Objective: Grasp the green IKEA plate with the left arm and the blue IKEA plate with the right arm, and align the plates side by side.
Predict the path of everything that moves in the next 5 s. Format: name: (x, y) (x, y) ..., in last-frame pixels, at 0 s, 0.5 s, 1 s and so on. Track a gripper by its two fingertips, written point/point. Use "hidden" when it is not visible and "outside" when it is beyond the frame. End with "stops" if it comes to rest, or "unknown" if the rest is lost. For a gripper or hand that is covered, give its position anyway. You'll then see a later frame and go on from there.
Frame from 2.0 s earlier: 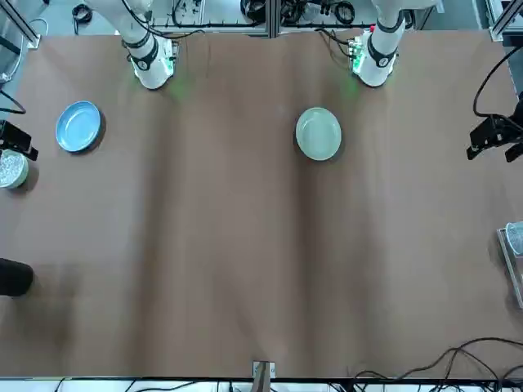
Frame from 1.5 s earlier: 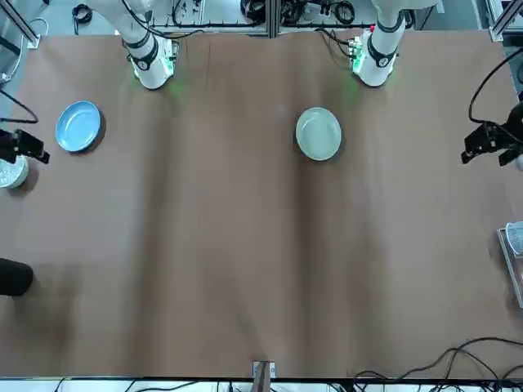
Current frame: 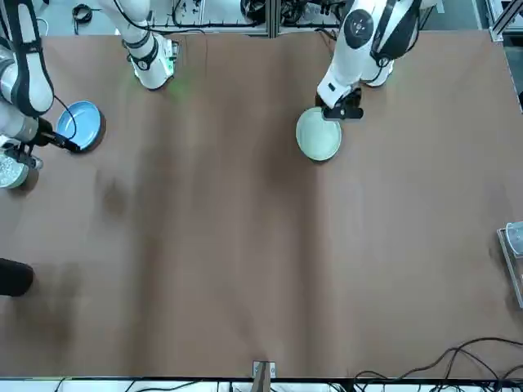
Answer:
green plate: (318, 134) (318, 134) (318, 134) (318, 134) (314, 140) (312, 157) (311, 180) (310, 201) (310, 213) (309, 217) (308, 221)
blue plate: (78, 127) (78, 127) (78, 127) (78, 127) (78, 129) (79, 135) (80, 139) (82, 142) (87, 145) (95, 149) (104, 153)
left gripper: (29, 160)/(36, 145) (41, 155)/(47, 140) (51, 151)/(58, 137) (59, 147)/(64, 139) (61, 148)/(65, 144) (62, 152)/(66, 148) (63, 156)/(67, 152) (65, 159)/(69, 155) (69, 161)/(74, 157) (78, 165)/(82, 161) (86, 168)/(90, 164)
right gripper: (326, 117)/(346, 116) (316, 133)/(334, 131) (310, 146)/(326, 143) (313, 156)/(324, 151) (316, 167)/(321, 163) (317, 185)/(321, 181) (319, 208)/(323, 204) (320, 229)/(323, 225) (318, 240)/(322, 236) (316, 242)/(321, 238) (309, 238)/(313, 234)

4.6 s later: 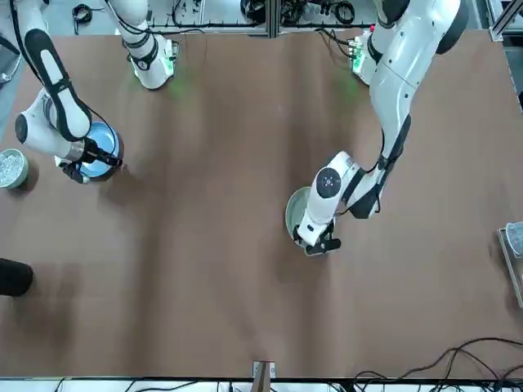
green plate: (309, 217) (307, 221) (305, 225) (301, 228) (296, 231) (292, 234) (279, 232) (274, 216) (271, 212) stops
blue plate: (96, 149) (105, 154) (111, 158) (119, 162) (130, 166) (139, 170) (151, 176) (157, 175) (163, 180) (169, 183) (169, 183)
left gripper: (79, 166)/(83, 162) (87, 169)/(92, 165) (93, 173)/(97, 169) (101, 177)/(105, 173) (111, 181)/(115, 177) (120, 185)/(124, 180) (133, 190)/(137, 186) (138, 192)/(142, 188) (145, 196)/(149, 192) (150, 198)/(154, 194) (150, 198)/(154, 194)
right gripper: (316, 243)/(320, 238) (307, 237)/(311, 233) (305, 239)/(309, 235) (299, 238)/(303, 234) (293, 233)/(297, 229) (288, 226)/(292, 222) (279, 216)/(283, 212) (273, 201)/(276, 197) (270, 196)/(273, 192) (261, 193)/(273, 188) (256, 189)/(270, 183)

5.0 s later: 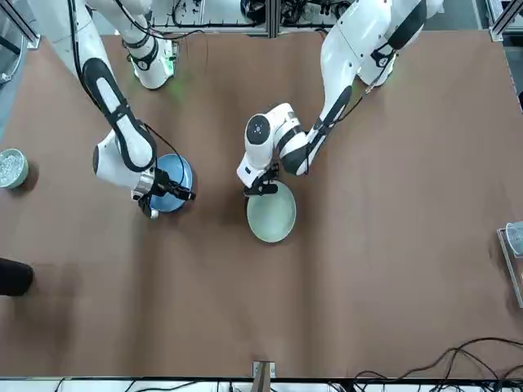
blue plate: (169, 183) (169, 183) (170, 184) (176, 185) (180, 190) (184, 192) (186, 193) (186, 193) (188, 193) (192, 201) (194, 205)
left gripper: (150, 198)/(154, 194) (150, 199)/(154, 195) (150, 200)/(154, 196) (155, 203)/(159, 198) (160, 206)/(164, 202) (164, 208)/(168, 203) (166, 208)/(170, 204) (166, 209)/(170, 205) (167, 210)/(171, 206) (173, 215)/(177, 211) (176, 216)/(180, 212)
right gripper: (256, 189)/(270, 183) (252, 185)/(267, 180) (254, 189)/(270, 183) (263, 188)/(280, 181) (300, 184)/(320, 178) (359, 178)/(383, 172) (412, 166)/(443, 163) (456, 150)/(489, 148) (487, 141)/(516, 139) (488, 143)/(517, 142) (486, 146)/(515, 144)

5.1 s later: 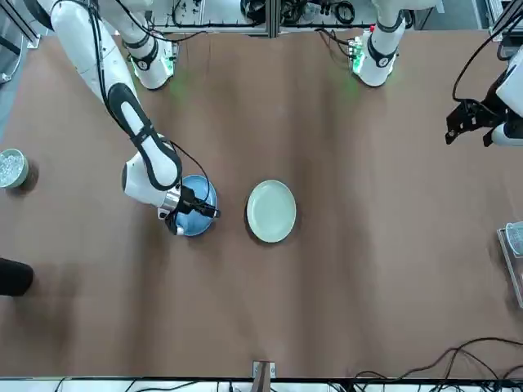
blue plate: (194, 205) (194, 206) (197, 208) (201, 208) (205, 209) (208, 209) (212, 210) (215, 211) (215, 211) (218, 211) (220, 212)
left gripper: (176, 216)/(180, 212) (176, 217)/(180, 213) (179, 220)/(183, 215) (183, 221)/(187, 217) (186, 221)/(190, 217) (190, 221)/(194, 217) (194, 222)/(198, 218) (196, 222)/(200, 218) (197, 222)/(201, 218) (199, 222)/(203, 218) (201, 222)/(205, 218)

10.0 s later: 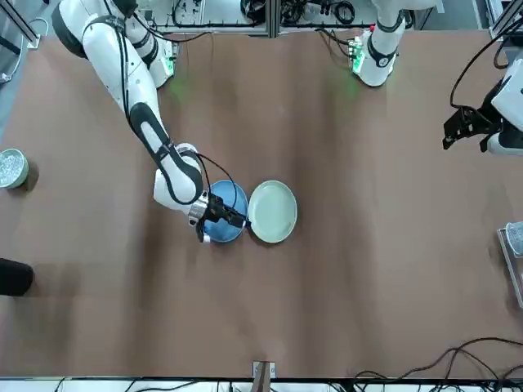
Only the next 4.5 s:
left gripper: (204, 224)/(208, 220) (202, 228)/(211, 216) (200, 231)/(211, 216) (190, 235)/(201, 216) (159, 242)/(168, 220) (107, 238)/(114, 213) (68, 223)/(75, 198) outside outside outside

